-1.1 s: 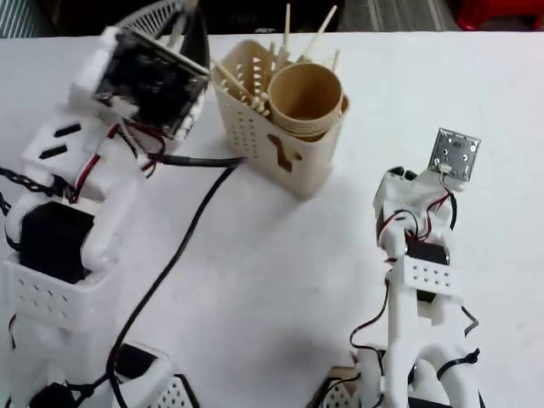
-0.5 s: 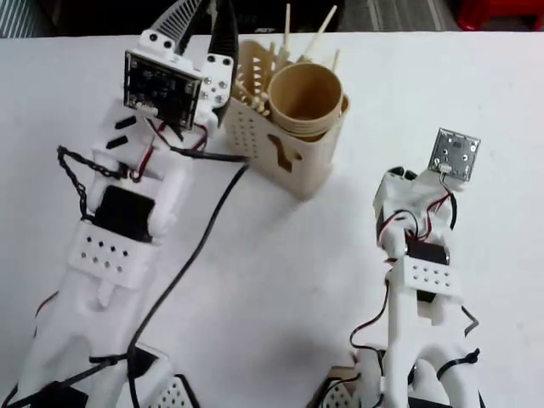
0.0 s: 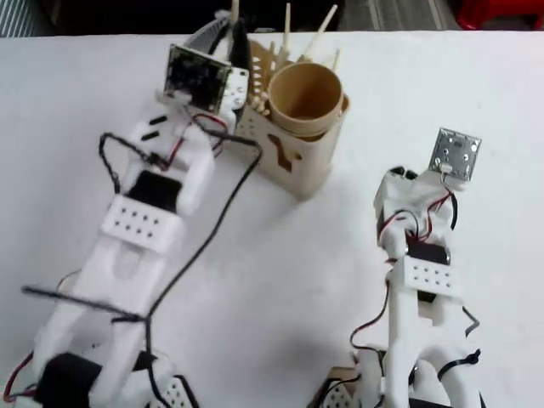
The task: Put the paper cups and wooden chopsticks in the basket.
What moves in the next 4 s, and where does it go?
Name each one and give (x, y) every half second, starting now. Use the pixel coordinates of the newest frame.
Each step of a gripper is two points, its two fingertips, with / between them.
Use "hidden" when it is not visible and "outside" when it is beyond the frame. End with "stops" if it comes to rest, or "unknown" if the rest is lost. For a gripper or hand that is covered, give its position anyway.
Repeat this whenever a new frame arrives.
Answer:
wooden chopstick: (232, 32) (241, 53) (249, 74) (258, 95) stops
left gripper: (228, 16)/(241, 20) (199, 54)/(211, 57) (171, 93)/(180, 94) (143, 131)/(150, 132) (118, 174)/(124, 174) (119, 223)/(126, 224) (124, 252)/(130, 253) (127, 267)/(134, 268) (128, 271)/(135, 272)
right gripper: (400, 168)/(408, 171) (400, 168)/(408, 171) (400, 168)/(408, 171) (400, 168)/(408, 171) (399, 175)/(407, 177) (380, 188)/(409, 190) (352, 229)/(382, 231) (328, 274)/(351, 273) (327, 283)/(347, 280)

